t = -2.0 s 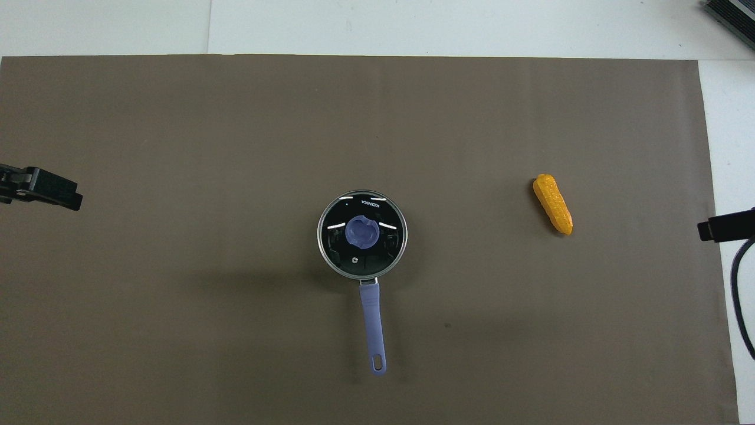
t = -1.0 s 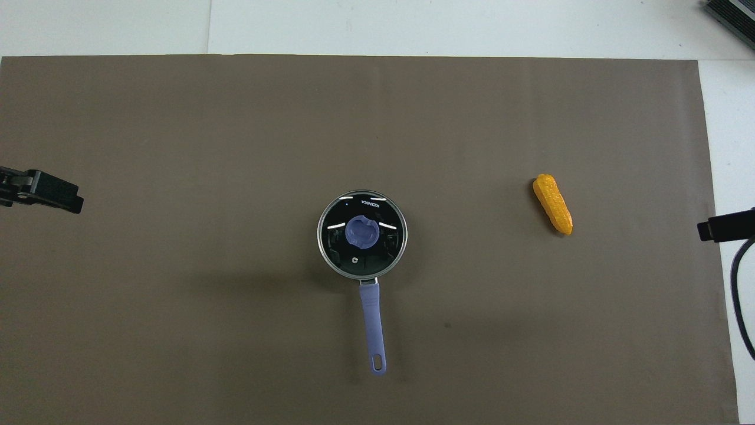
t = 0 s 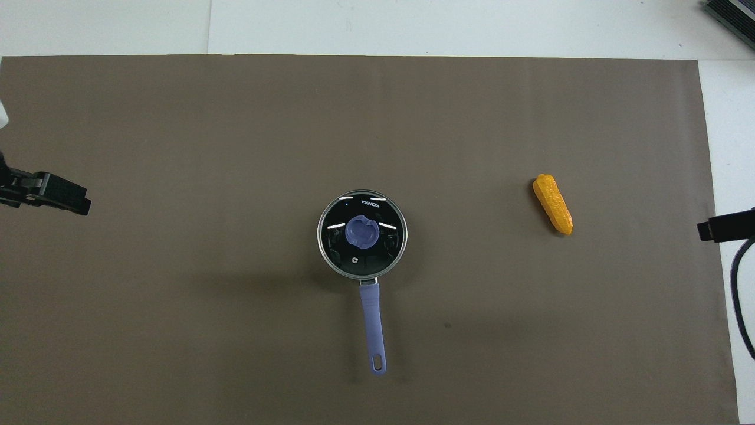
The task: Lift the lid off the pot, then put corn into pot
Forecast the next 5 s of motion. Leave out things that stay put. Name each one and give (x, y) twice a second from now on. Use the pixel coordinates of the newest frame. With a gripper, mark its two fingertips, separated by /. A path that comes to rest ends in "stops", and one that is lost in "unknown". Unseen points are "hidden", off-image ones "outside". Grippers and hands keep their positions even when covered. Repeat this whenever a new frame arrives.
robot's left gripper: (81, 206)/(16, 200) (89, 208)/(24, 200) (146, 212)/(82, 204) (240, 202)/(179, 203) (335, 211)/(281, 215) (376, 216)/(328, 222) (383, 218)/(337, 224) (381, 223)/(335, 229) (381, 229)/(342, 233) stops
robot's right gripper: outside/(706, 231) outside/(706, 231) outside/(706, 231) outside/(707, 231) outside/(694, 229) (657, 194)/(606, 205) (597, 180)/(557, 196) (572, 194)/(536, 210) (560, 204)/(544, 212) (559, 205)/(545, 211) (565, 200)/(550, 206)

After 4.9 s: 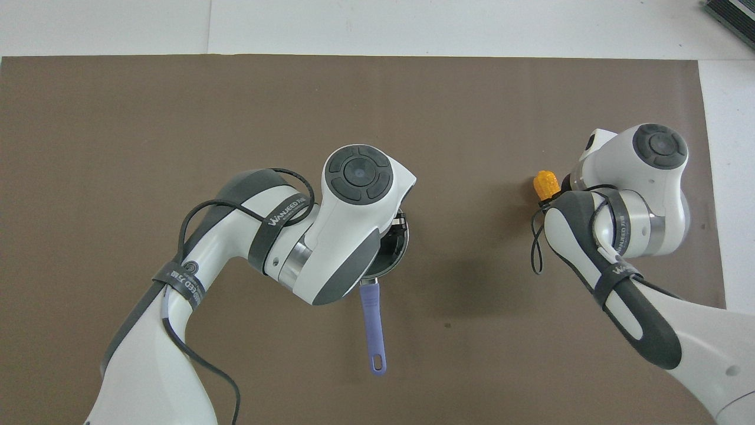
glass lid with blue knob: (363, 231) (350, 220) (276, 195) (192, 189) (124, 199) (103, 222) (121, 243) (143, 257) (150, 262) stops
yellow corn cob: (554, 201) (580, 196) (600, 211) (520, 214) (439, 213) (376, 217) (358, 225) (358, 232) (357, 235) (352, 236) (347, 236)
robot's left gripper: (379, 233)/(347, 237) (367, 218)/(332, 223) (292, 193)/(253, 196) (196, 185)/(155, 184) (116, 200)/(74, 196) (99, 226)/(60, 222) (124, 244)/(90, 241) (150, 263)/(120, 259) (155, 263)/(114, 255) (143, 231)/(96, 227) (131, 210)/(79, 205)
robot's right gripper: (561, 201)/(546, 208) (587, 196)/(571, 203) (619, 214)/(600, 219) (543, 218)/(522, 221) (447, 217)/(427, 216) (378, 217)/(359, 217) (367, 225)/(349, 225) (373, 234)/(356, 234) (375, 235)/(357, 236) (392, 229)/(348, 230) (486, 186)/(436, 180)

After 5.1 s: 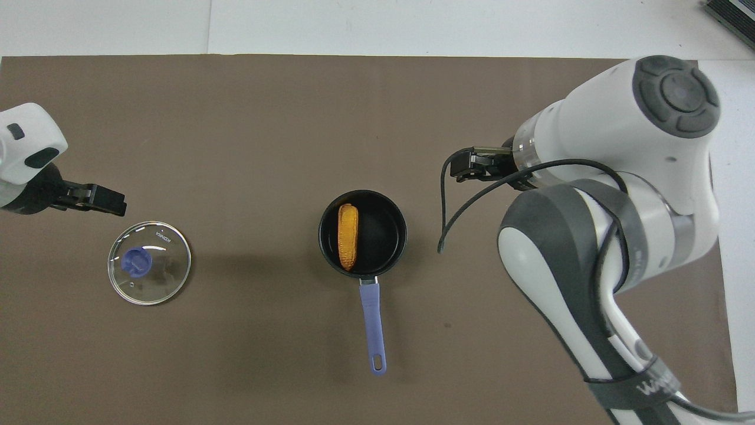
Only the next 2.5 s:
robot's left gripper: (120, 208)/(66, 203) (85, 213)/(23, 208) (75, 215)/(11, 209) (71, 212)/(5, 206) stops
robot's right gripper: (511, 182)/(459, 176) (589, 188)/(533, 185) (658, 199)/(598, 201) (734, 209)/(668, 211) outside/(710, 226) outside/(713, 223)

